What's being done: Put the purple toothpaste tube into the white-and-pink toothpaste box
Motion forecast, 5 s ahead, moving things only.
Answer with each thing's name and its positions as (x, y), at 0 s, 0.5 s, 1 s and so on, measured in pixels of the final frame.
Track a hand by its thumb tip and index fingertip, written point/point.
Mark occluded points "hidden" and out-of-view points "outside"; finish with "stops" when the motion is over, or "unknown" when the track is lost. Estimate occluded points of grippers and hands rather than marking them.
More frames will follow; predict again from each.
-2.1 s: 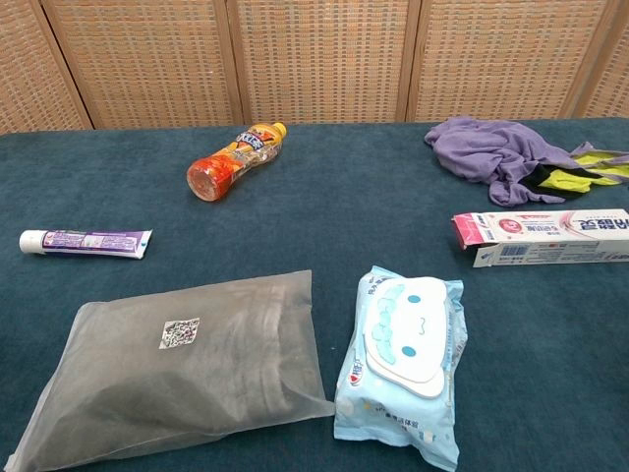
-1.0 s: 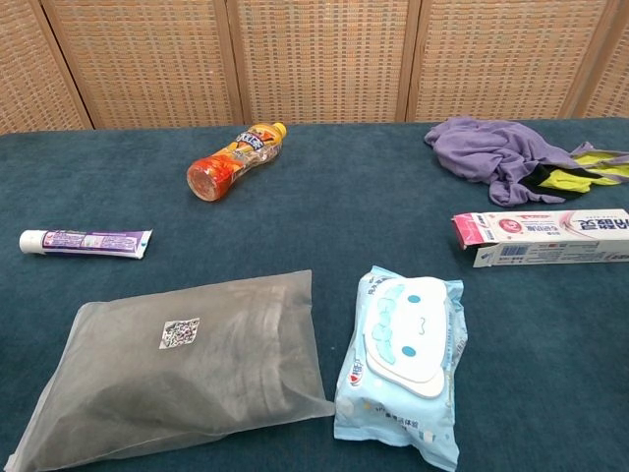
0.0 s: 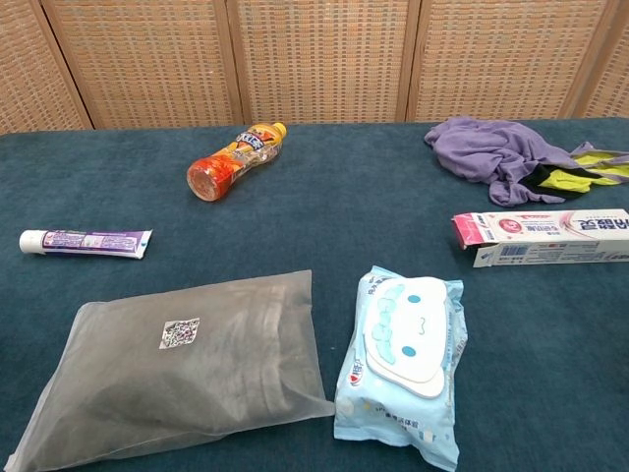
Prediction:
purple toothpaste tube: (86, 243) (86, 243) (86, 243) (86, 243) (91, 240) (97, 234) (94, 195) (67, 135) (69, 131) (73, 136) (71, 136)
left robot hand: outside (0, 222)/(19, 166) (14, 247)/(40, 200) (35, 261)/(58, 224) (57, 257)/(69, 227) (79, 250)/(78, 225) (74, 208)/(71, 185) (41, 151)/(37, 121) (40, 143)/(35, 113) (44, 148)/(41, 119) (41, 147)/(39, 119)
right robot hand: outside outside outside outside outside outside outside (611, 296)/(556, 163) (544, 264)/(492, 169) (531, 255)/(488, 176) (545, 270)/(512, 204)

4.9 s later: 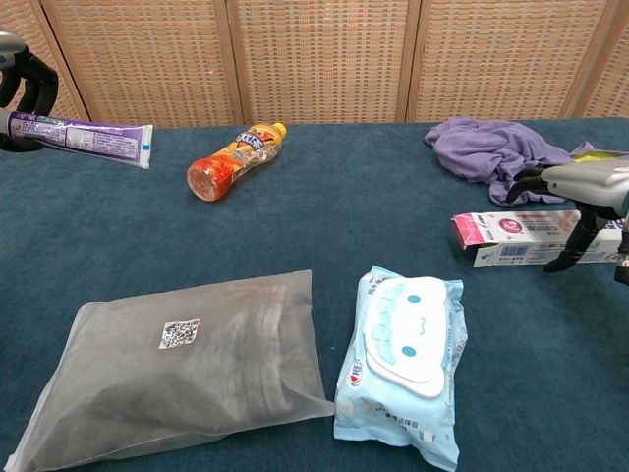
purple toothpaste tube: (71, 136) (71, 140) (77, 135) (92, 123) (142, 106) (177, 109) (188, 120) (216, 135) (233, 129) (243, 138) (264, 146)
white-and-pink toothpaste box: (548, 237) (552, 241) (537, 232) (488, 194) (432, 171) (410, 170) (406, 172) (402, 174) (398, 177) (390, 176) (381, 177)
left robot hand: (41, 147)/(38, 118) (42, 150)/(39, 122) (48, 147)/(45, 117) (64, 134)/(61, 102) (111, 119)/(106, 85) (145, 119)/(141, 85) (157, 128)/(156, 94) (178, 140)/(178, 105) (200, 134)/(199, 100) (215, 145)/(215, 111) (236, 155)/(240, 115)
right robot hand: (544, 269)/(508, 202) (547, 270)/(529, 215) (522, 257)/(517, 207) (470, 221)/(470, 165) (411, 199)/(414, 138) (387, 198)/(393, 136) (384, 200)/(390, 138) (379, 203)/(386, 141) (374, 207)/(380, 145) (367, 207)/(373, 145) (357, 208)/(363, 145)

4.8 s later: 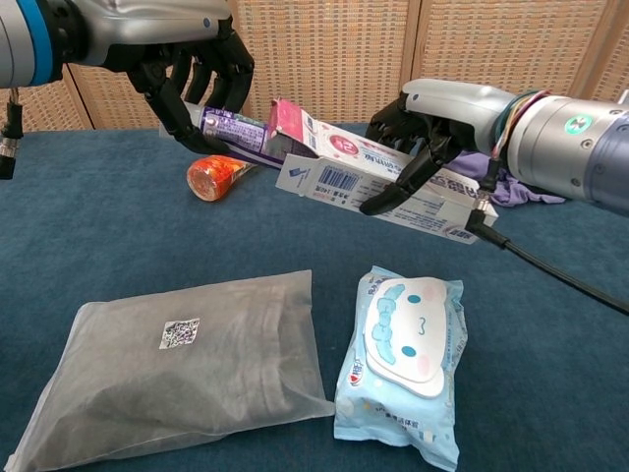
purple toothpaste tube: (255, 141) (278, 153) (289, 160) (305, 160) (336, 154) (391, 97) hidden hidden hidden hidden hidden
white-and-pink toothpaste box: (384, 177) (375, 178) (370, 179) (386, 173) (413, 160) (464, 118) (523, 76) (571, 133) (617, 200) (596, 265) (577, 293)
left robot hand: (228, 148)/(229, 115) (247, 164)/(255, 116) (258, 173)/(286, 89) (247, 155)/(300, 43) (223, 123)/(281, 7) (146, 95)/(187, 0) (94, 93)/(123, 0) (69, 127)/(99, 2) (36, 145)/(77, 12) (36, 161)/(77, 30) (21, 168)/(60, 39)
right robot hand: (361, 208)/(368, 145) (351, 208)/(356, 145) (345, 208)/(349, 144) (357, 200)/(363, 141) (378, 182)/(390, 131) (430, 124)/(457, 90) (486, 65)/(521, 36) (530, 125)/(555, 79) outside (615, 301)/(606, 236) (615, 295)/(590, 186)

